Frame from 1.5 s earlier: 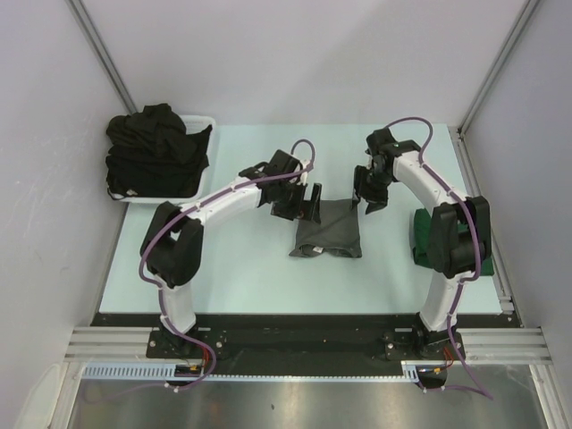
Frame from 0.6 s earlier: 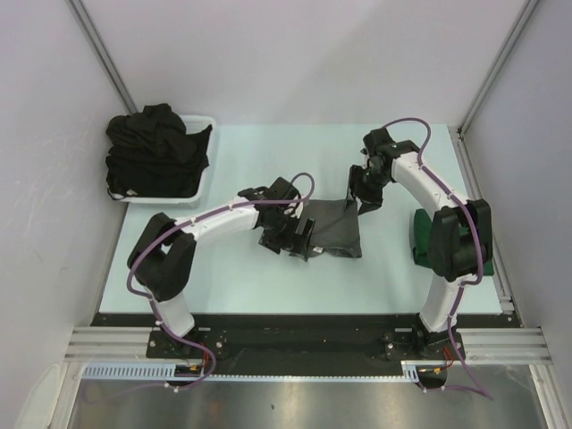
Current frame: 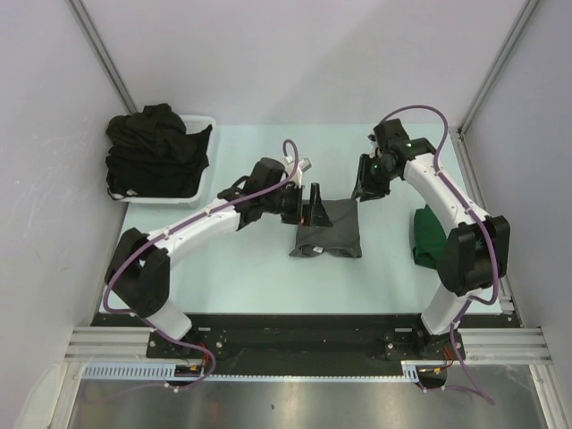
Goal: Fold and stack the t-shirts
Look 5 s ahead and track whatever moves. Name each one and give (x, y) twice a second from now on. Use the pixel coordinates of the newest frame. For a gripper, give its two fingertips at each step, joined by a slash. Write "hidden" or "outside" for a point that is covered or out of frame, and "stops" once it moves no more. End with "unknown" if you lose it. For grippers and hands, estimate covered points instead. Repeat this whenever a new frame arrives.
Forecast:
robot's left gripper: (312, 223)/(332, 224) (313, 169)/(334, 177) (304, 165)/(321, 174) (307, 184)/(307, 184) (310, 212)/(310, 212) (311, 243)/(311, 243) (312, 238)/(312, 238) (315, 236)/(315, 236) (310, 248)/(310, 248) (305, 262)/(305, 262) (314, 250)/(314, 250)
robot's right gripper: (353, 198)/(360, 199) (363, 186)/(372, 188) (365, 183)/(375, 185) (364, 184)/(374, 186) (359, 188)/(368, 190) (356, 190)/(366, 192) (355, 193)/(365, 195) (355, 194)/(365, 196) (354, 195)/(364, 197) (349, 197)/(359, 199) (346, 199)/(356, 201)

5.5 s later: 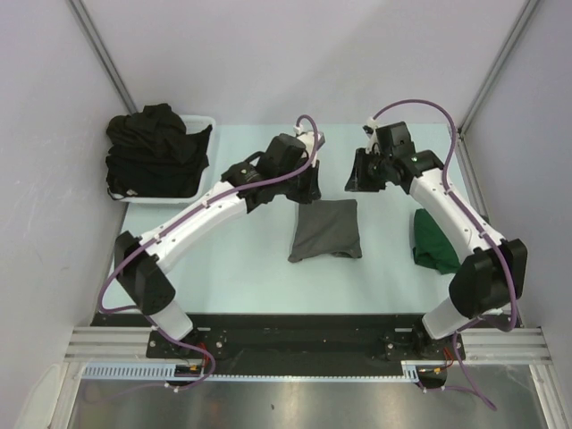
robot's left gripper: (319, 195)/(319, 196) (312, 188)/(313, 188) (310, 191)/(311, 192) (313, 194)/(314, 194) (313, 194)/(314, 194) (313, 194)/(314, 194) (312, 195)/(313, 195) (312, 196)/(313, 197) (313, 197)/(314, 197) (312, 204)/(314, 205) (297, 206)/(299, 206)
robot's right gripper: (347, 189)/(351, 189) (337, 230)/(337, 230) (340, 230)/(340, 230) (345, 240)/(345, 240) (346, 246)/(346, 246) (346, 251)/(346, 251) (347, 258)/(347, 258) (348, 261)/(348, 261) (346, 206)/(347, 206) (344, 195)/(366, 196) (340, 195)/(365, 200)

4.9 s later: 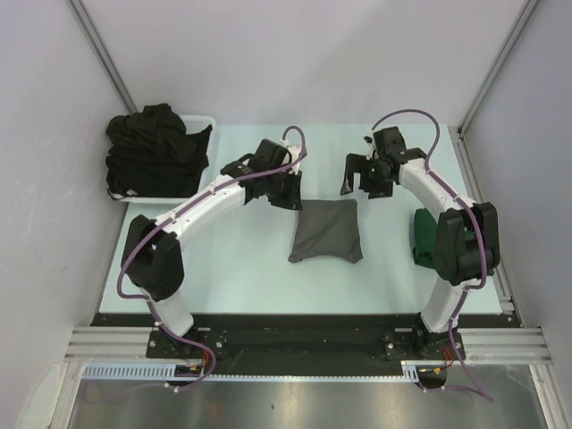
robot's left gripper: (300, 208)/(302, 208) (295, 207)/(297, 207) (295, 208)/(297, 208) (294, 207)/(296, 207) (295, 207)/(296, 207) (294, 207)/(296, 207) (294, 219)/(296, 220) (302, 225)/(304, 225) (302, 218)/(306, 219) (293, 215)/(308, 217) (290, 223)/(307, 225)
robot's right gripper: (342, 193)/(368, 197) (338, 208)/(362, 213) (337, 213)/(360, 220) (335, 214)/(356, 221) (336, 216)/(348, 220) (341, 222)/(341, 222) (338, 221)/(341, 222) (336, 219)/(339, 220) stops

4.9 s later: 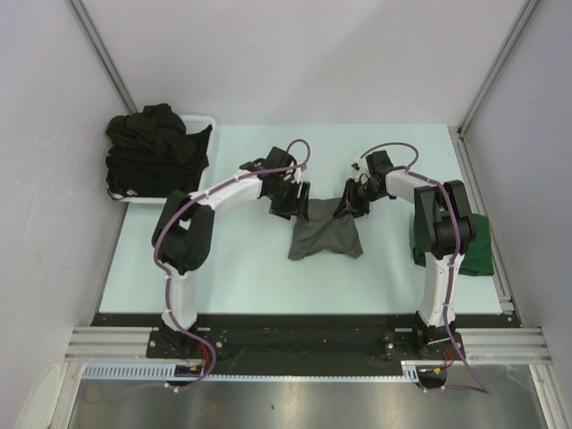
gray folded t-shirt: (326, 228) (326, 228) (327, 228) (327, 227) (327, 225) (326, 223) (326, 220) (328, 211) (338, 205) (357, 202) (372, 202)
robot's left gripper: (291, 219)/(308, 220) (290, 230)/(307, 230) (294, 228)/(311, 229) (299, 228)/(312, 228) (306, 229)/(306, 229) (305, 222)/(305, 222) (305, 217)/(305, 217) (309, 205)/(309, 205) (320, 204)/(320, 204) (339, 203)/(339, 203) (356, 205)/(356, 205)
robot's right gripper: (334, 217)/(337, 219) (334, 217)/(338, 218) (335, 215)/(338, 217) (335, 216)/(338, 217) (334, 216)/(337, 217) (335, 216)/(336, 216) (336, 208)/(338, 209) (341, 197)/(343, 197) (348, 191)/(349, 192) (364, 183)/(366, 184) (380, 183)/(382, 183)

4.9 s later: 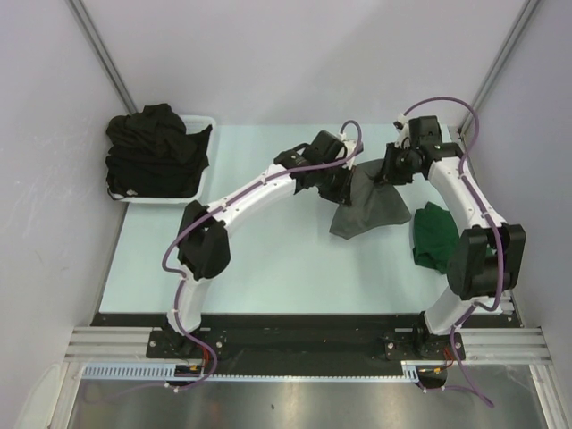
gray folded t-shirt: (369, 200) (378, 205) (386, 210) (403, 214) (420, 217) (427, 222) (436, 226) (446, 233) (448, 238) (446, 236) (460, 227)
robot's left gripper: (351, 205)/(351, 205) (367, 207)/(367, 207) (373, 215)/(373, 215) (385, 222)/(385, 222) (405, 220)/(405, 220) (406, 224)/(406, 224) (415, 226)/(415, 226) (435, 232)/(435, 232) (435, 239)/(435, 239) (431, 228)/(431, 228) (430, 214)/(430, 214)
robot's right gripper: (377, 182)/(378, 182) (385, 183)/(387, 183) (393, 190)/(395, 190) (411, 196)/(413, 196) (431, 196)/(433, 196) (445, 204)/(447, 205) (455, 207)/(457, 208) (476, 214)/(478, 215) (478, 225)/(480, 225) (474, 219)/(475, 220) (480, 204)/(481, 205)

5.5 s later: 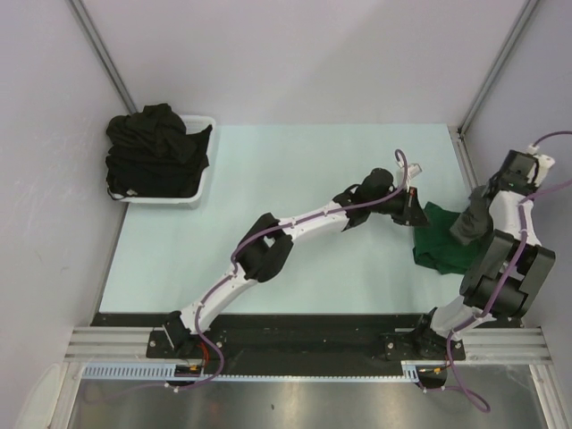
gray folded t-shirt: (476, 217) (479, 210) (465, 194) (442, 183) (433, 192) (432, 211) (431, 230) (432, 234) (435, 237) (438, 237) (442, 236)
robot's left gripper: (431, 224)/(431, 224) (424, 229)/(424, 229) (416, 225)/(416, 225) (405, 221)/(405, 221) (393, 213)/(393, 213) (368, 199)/(372, 200) (361, 199)/(366, 200) (357, 201)/(362, 202) (357, 202)/(362, 203) (352, 204)/(358, 206) (352, 205)/(358, 206)
robot's right gripper: (515, 208)/(516, 209) (526, 207)/(528, 208) (495, 167)/(497, 168) (461, 164)/(463, 165) (453, 172)/(455, 172) (457, 195)/(458, 196) (448, 211)/(450, 212) (454, 210)/(456, 211) (455, 220)/(457, 221) (463, 223)/(465, 223) (472, 222)/(474, 223)

